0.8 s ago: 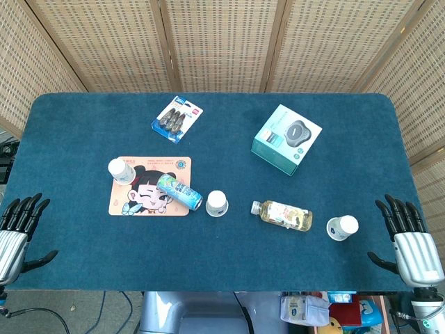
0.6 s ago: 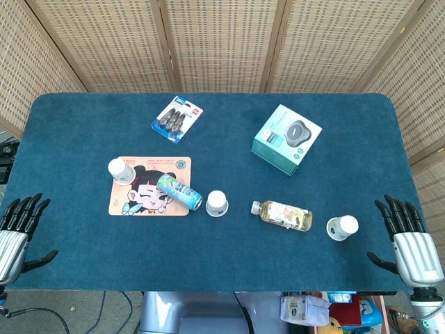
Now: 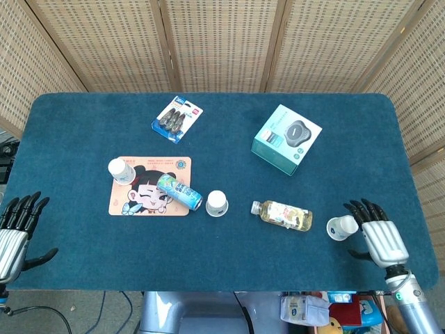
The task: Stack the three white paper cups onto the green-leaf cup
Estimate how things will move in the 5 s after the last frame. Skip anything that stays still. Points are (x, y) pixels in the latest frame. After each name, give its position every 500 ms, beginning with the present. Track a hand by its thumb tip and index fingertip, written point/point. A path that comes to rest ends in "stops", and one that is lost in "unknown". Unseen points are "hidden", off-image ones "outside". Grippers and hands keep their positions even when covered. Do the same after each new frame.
white paper cup with blue print: (342, 228) (342, 228) (340, 225) (302, 208) (259, 198) (224, 199) (217, 201) stops
left robot hand: (57, 249)/(49, 198) (58, 245)/(48, 194) (58, 245)/(48, 194) (58, 243)/(48, 192) (57, 242)/(48, 190) (56, 240)/(47, 189) (55, 240)/(45, 187) (55, 239)/(45, 187) (59, 237)/(50, 185) (83, 211)/(81, 161) (102, 190)/(105, 143)
right robot hand: (348, 251)/(344, 205) (343, 239)/(337, 206) (343, 232)/(340, 212) (307, 216)/(302, 196) (264, 206)/(256, 186) (228, 205)/(216, 185) (222, 205)/(208, 185) (222, 207)/(200, 177) (251, 211)/(227, 169) (315, 226)/(305, 181) (351, 231)/(351, 185)

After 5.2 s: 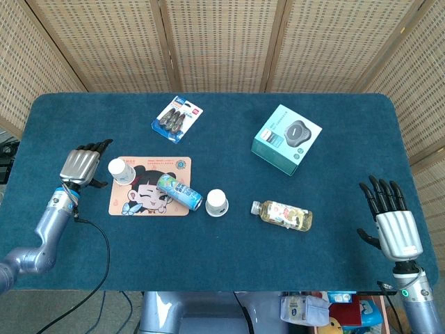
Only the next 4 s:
white paper cup: (122, 171) (123, 168) (134, 168) (175, 180) (207, 194) (216, 196) (216, 196) (217, 200) (217, 200)
left robot hand: (107, 184)/(112, 140) (118, 176)/(123, 151) (130, 175)/(134, 153) (167, 188)/(177, 165) (198, 200)/(213, 178) (207, 201)/(223, 180) (207, 201)/(225, 177) (192, 204)/(212, 166) (136, 203)/(137, 155)
right robot hand: (357, 230)/(359, 184) (360, 228)/(362, 182) (360, 228)/(363, 181) (361, 227)/(365, 181) (364, 227)/(369, 179) stops

